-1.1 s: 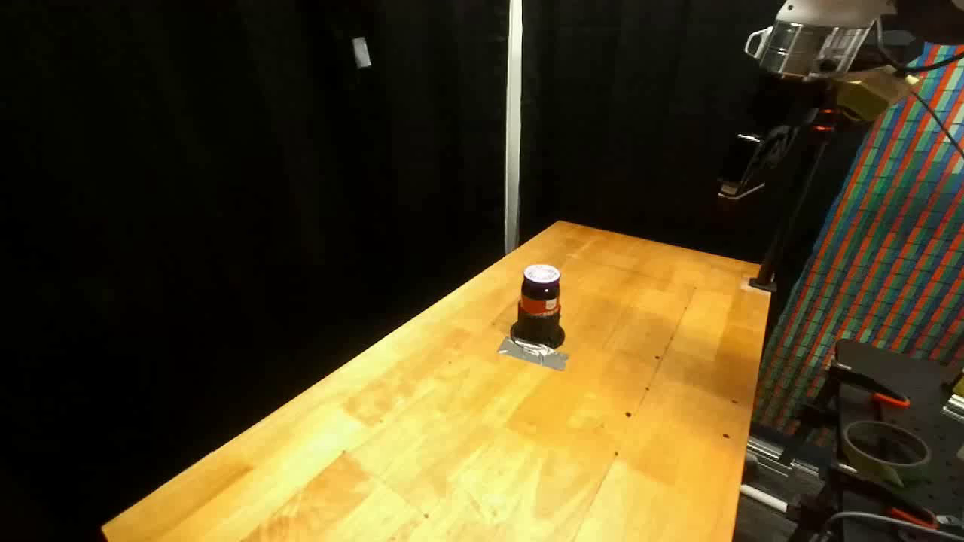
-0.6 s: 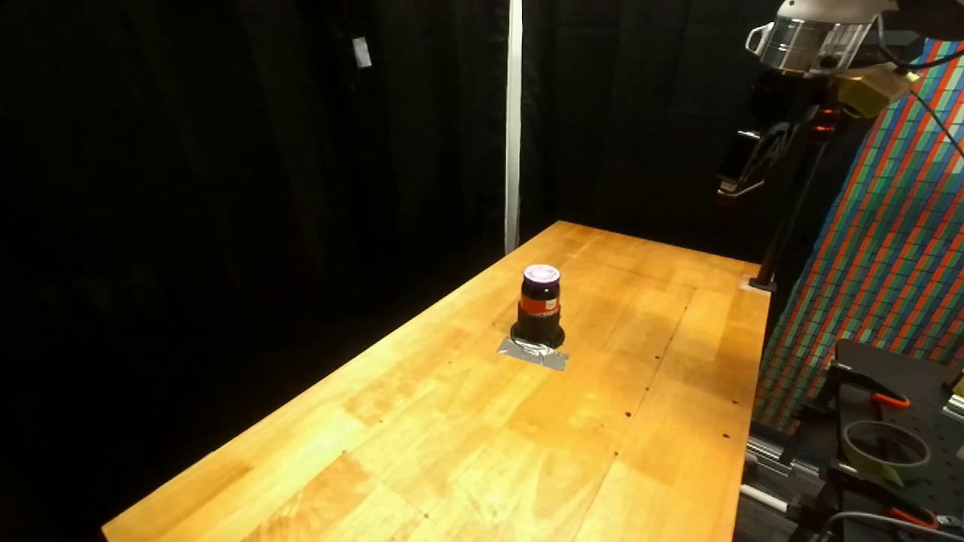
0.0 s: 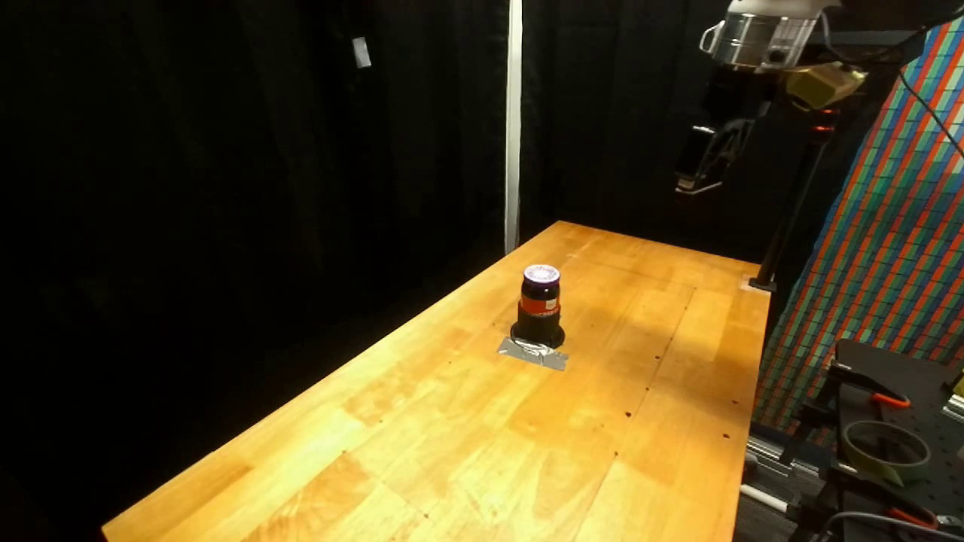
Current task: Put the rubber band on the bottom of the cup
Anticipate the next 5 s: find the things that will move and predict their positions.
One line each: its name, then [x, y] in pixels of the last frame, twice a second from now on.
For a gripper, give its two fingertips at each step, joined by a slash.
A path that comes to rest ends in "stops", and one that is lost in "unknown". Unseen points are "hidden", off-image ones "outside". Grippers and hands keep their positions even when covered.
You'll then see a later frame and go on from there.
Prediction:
rubber band: [699, 188] [615, 218] [546, 245] [529, 262] [532, 273] [544, 277] [557, 280] [559, 289] stops
gripper: [711, 186]/[685, 202] [612, 215]/[584, 230] [558, 240]/[529, 257] [542, 257]/[514, 274] [545, 269]/[517, 288] [558, 270]/[530, 290] [574, 271]/[548, 293] [575, 280]/[550, 302] [570, 288]/[544, 309] [582, 292]/[566, 305] [572, 298]/[570, 300]

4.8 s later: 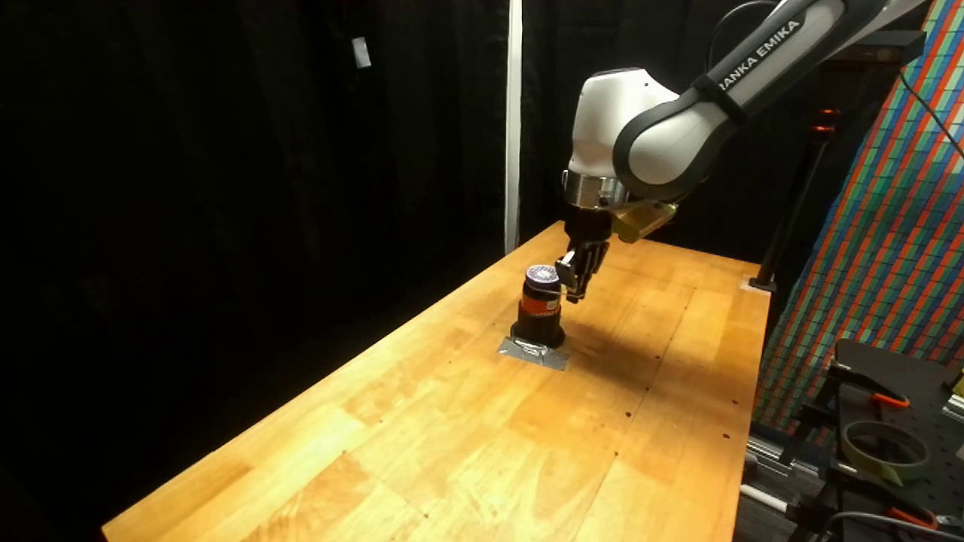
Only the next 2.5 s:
gripper: [579, 296]/[572, 302] [572, 301]/[568, 302] [574, 300]/[570, 301] [574, 291]/[571, 291] [582, 277]/[579, 277] [583, 277]/[579, 276]

